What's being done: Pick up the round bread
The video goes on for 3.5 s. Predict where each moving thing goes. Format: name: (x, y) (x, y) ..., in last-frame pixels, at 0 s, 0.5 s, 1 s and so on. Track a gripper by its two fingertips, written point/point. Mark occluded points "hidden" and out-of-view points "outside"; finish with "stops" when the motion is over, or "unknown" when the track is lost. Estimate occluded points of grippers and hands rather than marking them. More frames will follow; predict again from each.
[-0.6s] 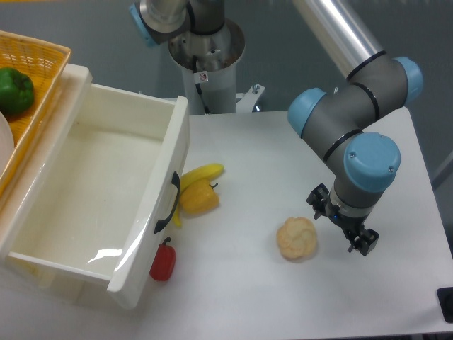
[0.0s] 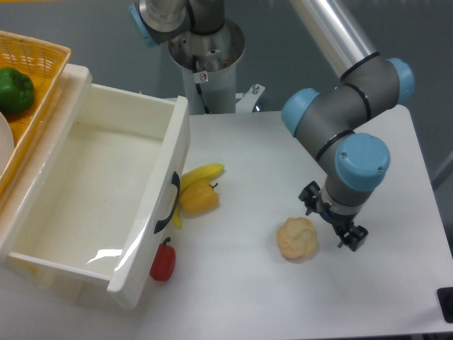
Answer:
round bread: (297, 238) (297, 238) (297, 238) (295, 239) (297, 243) (307, 246) (318, 248) (333, 243)
gripper: (342, 243)/(312, 213) (319, 237)/(286, 216) (307, 239)/(276, 218) (305, 243)/(276, 224) (293, 237)/(288, 234) (296, 237)/(296, 237) (309, 239)/(309, 239) (329, 235)/(329, 235)

